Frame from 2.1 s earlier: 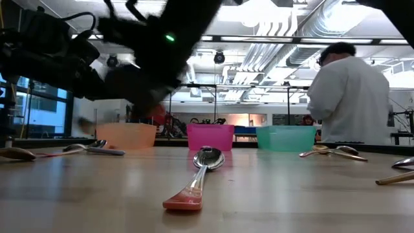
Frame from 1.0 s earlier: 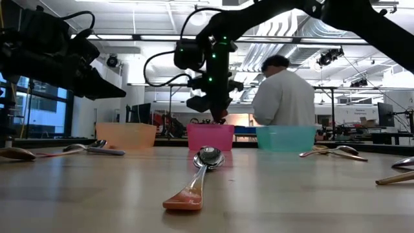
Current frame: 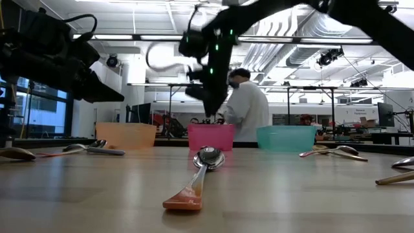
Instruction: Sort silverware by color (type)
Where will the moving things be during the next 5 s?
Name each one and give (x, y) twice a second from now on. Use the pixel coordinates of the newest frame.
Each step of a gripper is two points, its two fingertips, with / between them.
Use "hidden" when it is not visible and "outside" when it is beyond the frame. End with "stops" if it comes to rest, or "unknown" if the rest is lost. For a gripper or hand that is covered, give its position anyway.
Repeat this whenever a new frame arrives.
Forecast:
gray-handled spoon: (94, 150) (94, 150) (94, 150) (94, 150) (94, 150) (94, 150) (94, 150) (94, 150) (94, 150) (92, 150) (99, 139)
robot's left gripper: (124, 98)/(124, 98) (123, 98)/(123, 98) (127, 93)/(127, 93) (142, 99)/(142, 99) (147, 99)/(147, 99) (138, 93)/(138, 93) (118, 112)/(116, 110) (108, 139)/(100, 137) (103, 150)/(97, 150) (103, 150)/(99, 150) (108, 141)/(105, 141)
robot's right gripper: (208, 116)/(212, 114) (190, 104)/(190, 104) (228, 93)/(228, 93) (237, 93)/(237, 93) (234, 90)/(234, 90) (234, 91)/(234, 91) (234, 82)/(234, 82) stops

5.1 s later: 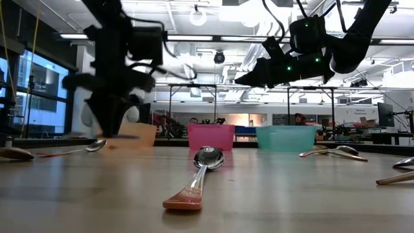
gray-handled spoon: (101, 136) (133, 102) (132, 104) hidden hidden hidden hidden hidden hidden hidden hidden
robot's left gripper: (113, 135)/(110, 135) (143, 100)/(142, 99) (139, 100)/(140, 100) (132, 120)/(134, 120) (134, 129)/(137, 129) (143, 114)/(145, 114) (165, 85)/(165, 84) (172, 73)/(172, 73) (162, 82)/(162, 82) stops
robot's right gripper: (234, 82)/(234, 82) (235, 85)/(235, 85) (235, 85)/(235, 85) (235, 85)/(235, 85) (235, 85)/(235, 85) (235, 86)/(235, 86) (235, 88)/(235, 88) (235, 88)/(235, 88) (243, 104)/(243, 104) (290, 133)/(290, 133) (366, 115)/(364, 116)

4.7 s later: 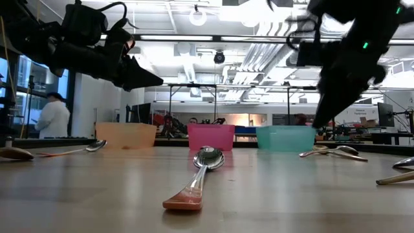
gold spoon: (410, 177) (410, 177) (410, 177) (410, 177) (394, 139) (340, 104) (291, 100) (282, 112) hidden hidden hidden
robot's right gripper: (315, 128)/(315, 128) (412, 114)/(396, 119) outside outside outside (331, 100)/(331, 99) (288, 102)/(288, 102) (279, 109)/(279, 109) (281, 132)/(281, 132) (284, 133)/(278, 132) (262, 114)/(260, 113)

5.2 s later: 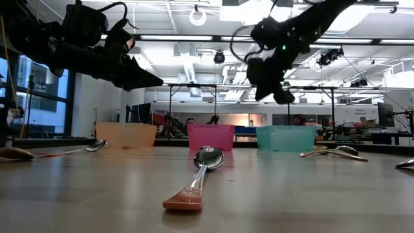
red-handled spoon: (330, 151) (330, 151) (330, 151) (331, 151) (318, 140) (284, 113) (225, 84) (214, 88) (216, 100) (218, 113) (219, 128)
robot's right gripper: (257, 100)/(256, 100) (252, 110)/(252, 110) (315, 139)/(312, 139) (326, 158)/(320, 156) (323, 156)/(322, 156) (282, 115)/(282, 115) (210, 64)/(210, 64) (202, 93)/(202, 93) (204, 106)/(204, 106) (213, 105)/(213, 105) (211, 127)/(211, 127)

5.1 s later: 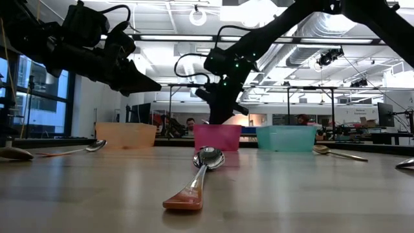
pink plastic bin: (217, 137) (217, 137) (217, 137) (213, 137) (208, 137) stops
robot's right gripper: (211, 129)/(212, 129) (212, 116)/(215, 116) (252, 128)/(252, 128) (233, 130)/(233, 130) (234, 111)/(234, 111) (240, 92)/(240, 92) (247, 85)/(247, 85) (246, 81)/(246, 81) stops

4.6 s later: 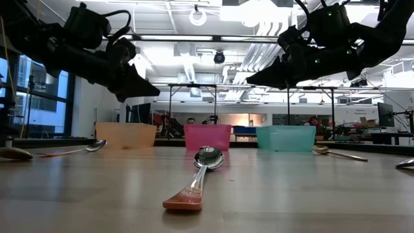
red-handled spoon: (74, 150) (74, 150) (74, 150) (74, 150) (74, 150) (74, 150) (74, 150) (84, 149) (132, 114) (176, 101) (201, 117)
robot's left gripper: (159, 93)/(159, 93) (160, 90)/(160, 90) (155, 99)/(155, 99) (154, 103)/(155, 101) (144, 118)/(146, 116) (97, 142)/(100, 141) (81, 147)/(84, 147) (83, 151)/(84, 151) (152, 109)/(152, 109) (187, 78)/(187, 78) (210, 113)/(210, 113)
robot's right gripper: (246, 81)/(246, 81) (245, 79)/(245, 79) (240, 74)/(240, 74) (239, 89)/(239, 89) stops

